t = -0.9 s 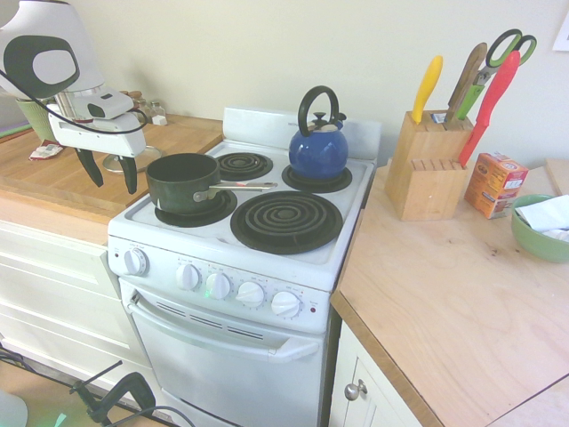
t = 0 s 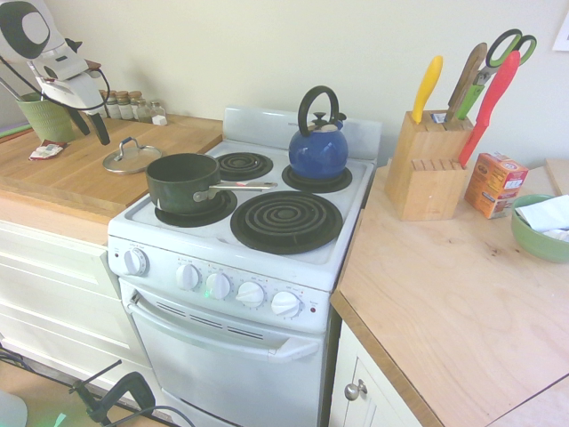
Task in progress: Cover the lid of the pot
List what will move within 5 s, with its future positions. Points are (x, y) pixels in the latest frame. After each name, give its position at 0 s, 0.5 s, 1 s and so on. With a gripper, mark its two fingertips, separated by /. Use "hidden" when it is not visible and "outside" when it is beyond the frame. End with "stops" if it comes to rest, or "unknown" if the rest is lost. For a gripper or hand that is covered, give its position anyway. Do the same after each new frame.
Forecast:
glass pot lid: (132, 158) (132, 158) (132, 158) (132, 158) (132, 158) (132, 152) (131, 128) (138, 104) (159, 114) (172, 143) (177, 159)
gripper: (105, 140)/(87, 132) (130, 147)/(117, 139) (142, 145)/(128, 138) (139, 149)/(128, 145) (136, 149)/(130, 147) (133, 147)/(133, 147) (131, 112)/(131, 112) (140, 80)/(140, 80) (168, 104)/(168, 104) (177, 135)/(177, 135) (176, 144)/(176, 144)

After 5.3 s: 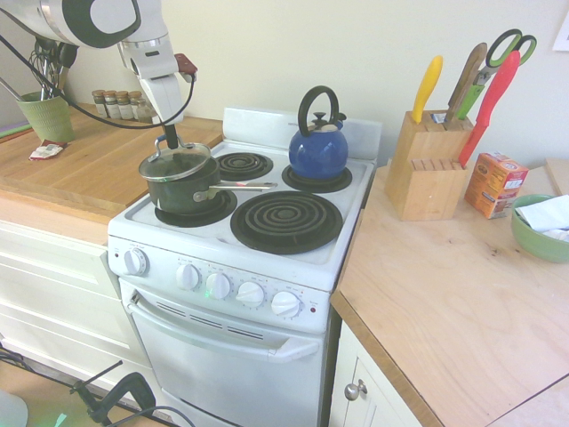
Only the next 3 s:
glass pot lid: (174, 161) (179, 160) (185, 160) (186, 162) (180, 164) stops
gripper: (173, 145)/(173, 145) (178, 136)/(178, 136) (186, 145)/(186, 145) (184, 142)/(184, 142) (180, 148)/(180, 148) (180, 154)/(180, 154) (181, 154)/(181, 154)

